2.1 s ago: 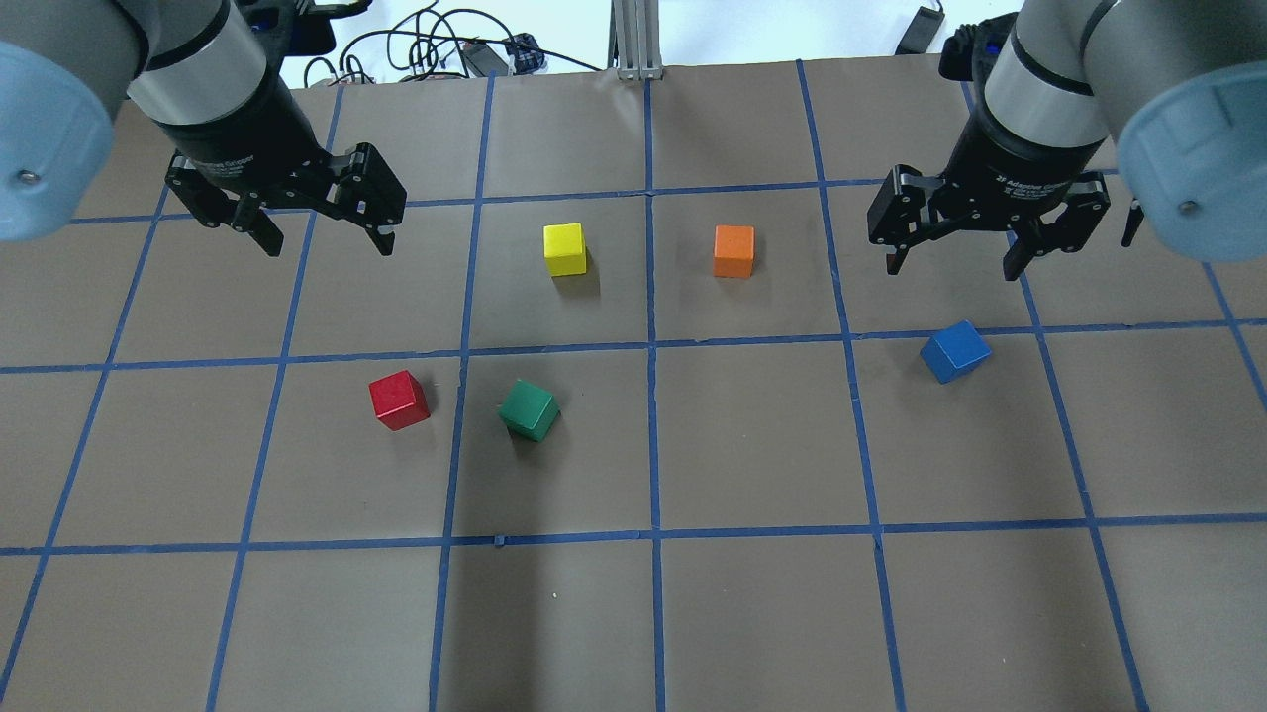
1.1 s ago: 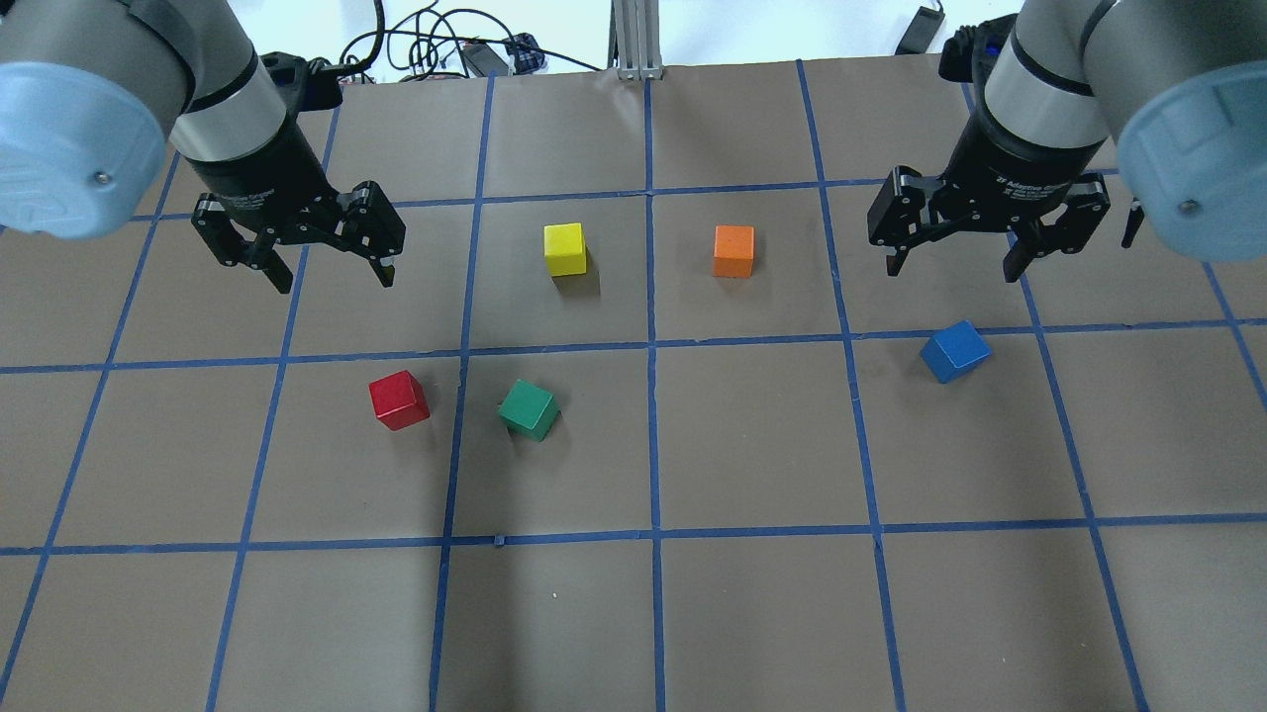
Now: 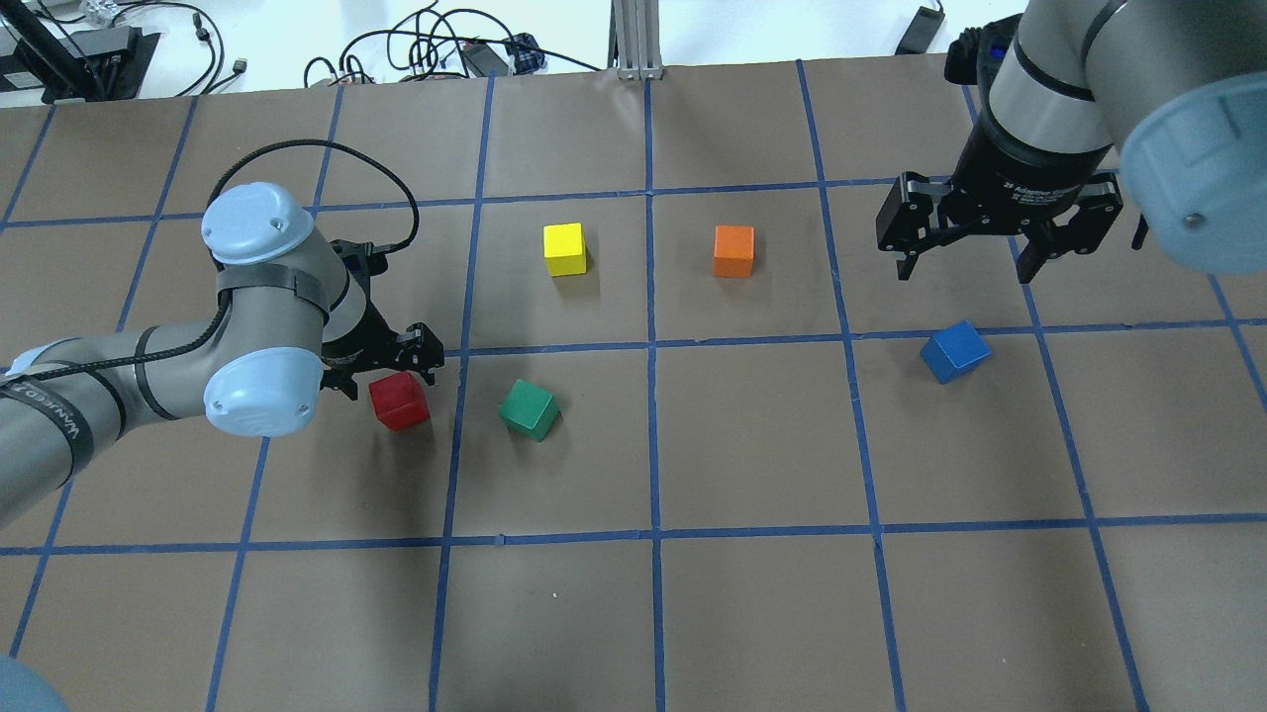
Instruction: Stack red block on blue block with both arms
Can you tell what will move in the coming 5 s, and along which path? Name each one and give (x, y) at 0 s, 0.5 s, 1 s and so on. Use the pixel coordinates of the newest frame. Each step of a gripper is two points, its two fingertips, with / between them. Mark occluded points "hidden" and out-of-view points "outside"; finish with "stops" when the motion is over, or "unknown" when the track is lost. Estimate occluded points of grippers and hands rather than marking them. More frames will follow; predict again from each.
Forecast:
red block: (398, 400) (400, 397) (432, 357) (514, 331) (632, 344) (659, 356) stops
robot's left gripper: (359, 393)/(429, 379) (378, 407)/(429, 395) (390, 372)/(431, 363) (513, 306)/(556, 303) (626, 340)/(669, 336) (639, 357)/(680, 358) (615, 323)/(683, 323) (500, 238)/(581, 238) (329, 221)/(425, 221) (282, 227)/(384, 227) (275, 207)/(377, 203)
robot's right gripper: (906, 271)/(1016, 274) (903, 272)/(1012, 276) (902, 270)/(1011, 272) (900, 271)/(1008, 275) (901, 269)/(1009, 273) (904, 268)/(1012, 272) (902, 278)/(1008, 282) (881, 264)/(982, 270) (785, 254)/(874, 263) (689, 283)/(769, 296) (641, 316)/(714, 329)

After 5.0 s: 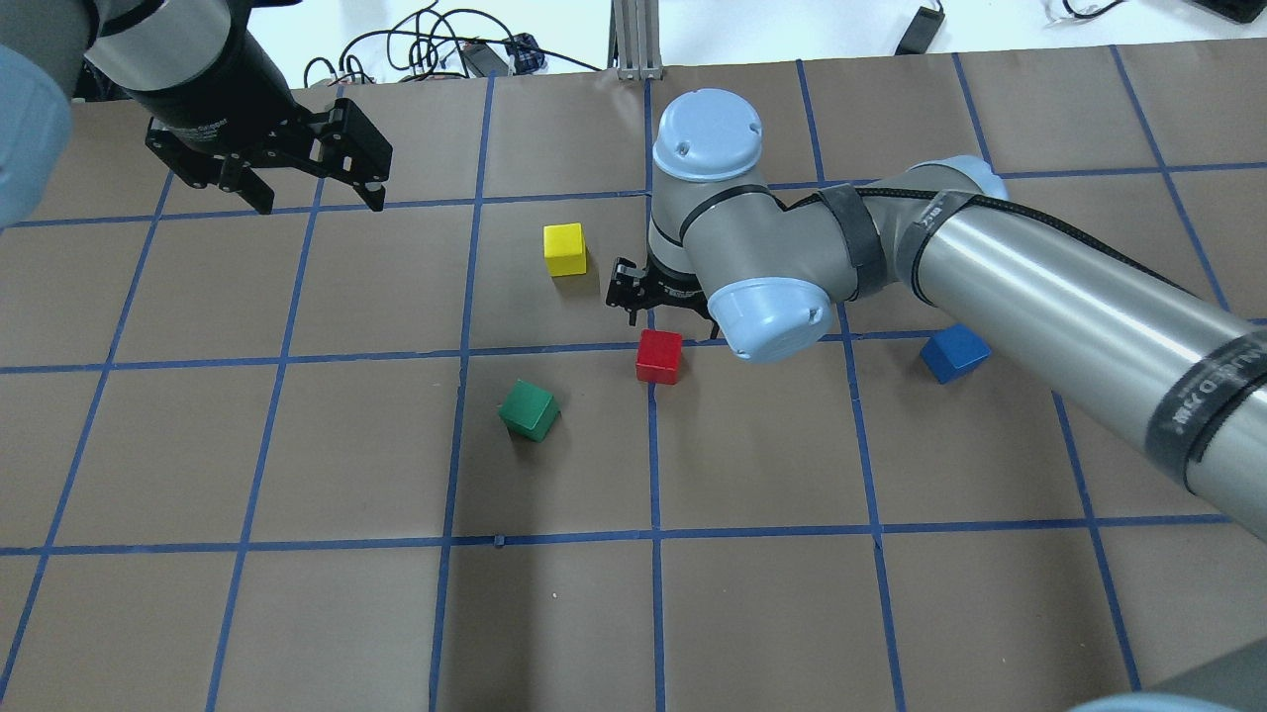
red block: (659, 356) (659, 356) (659, 356) (662, 353) (685, 338) (804, 312) (902, 311) (932, 318) (962, 325) (972, 330) (972, 330)
robot's right gripper: (640, 318)/(713, 330) (638, 338)/(708, 349) (631, 348)/(700, 359) (635, 347)/(685, 355) (665, 332)/(707, 338) (780, 305)/(828, 307) (879, 308)/(928, 305) (956, 311)/(1002, 304) (954, 326)/(995, 315) stops

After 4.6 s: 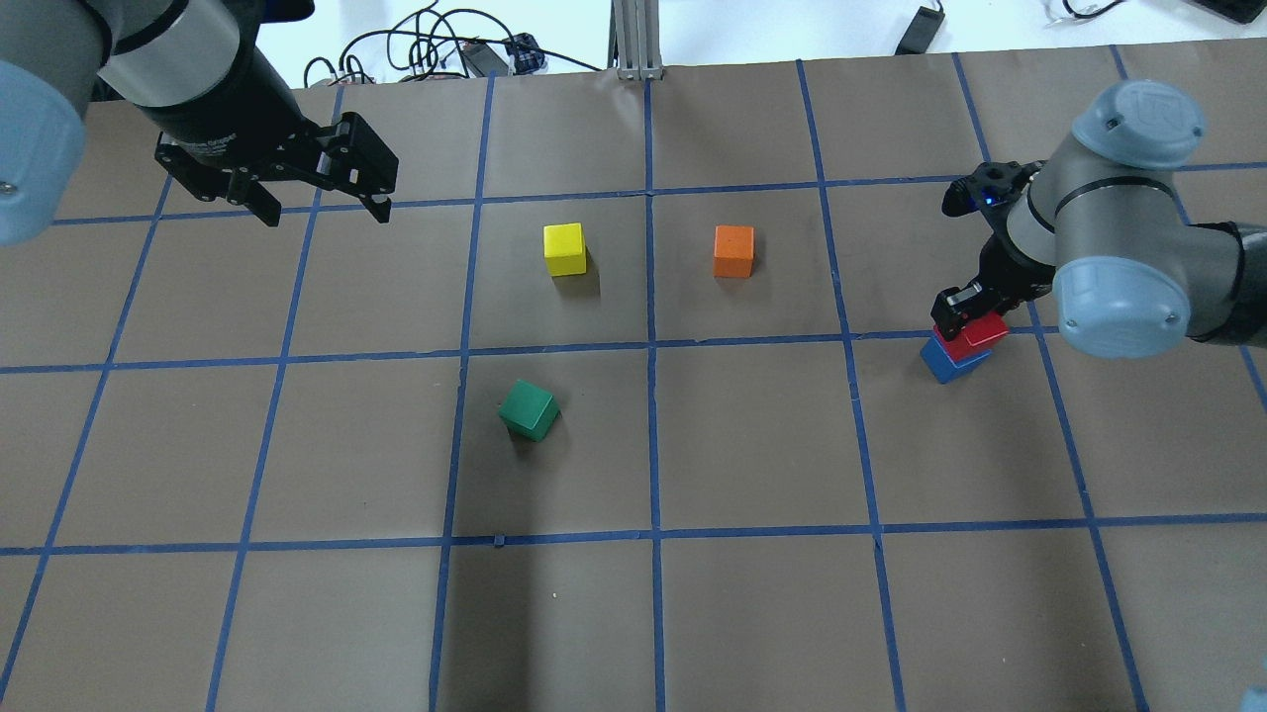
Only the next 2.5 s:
robot's right gripper: (948, 331)/(987, 317) (950, 333)/(989, 319) (947, 330)/(992, 315) (945, 316)/(1015, 296) (984, 271)/(1072, 264) (970, 248)/(1074, 253)

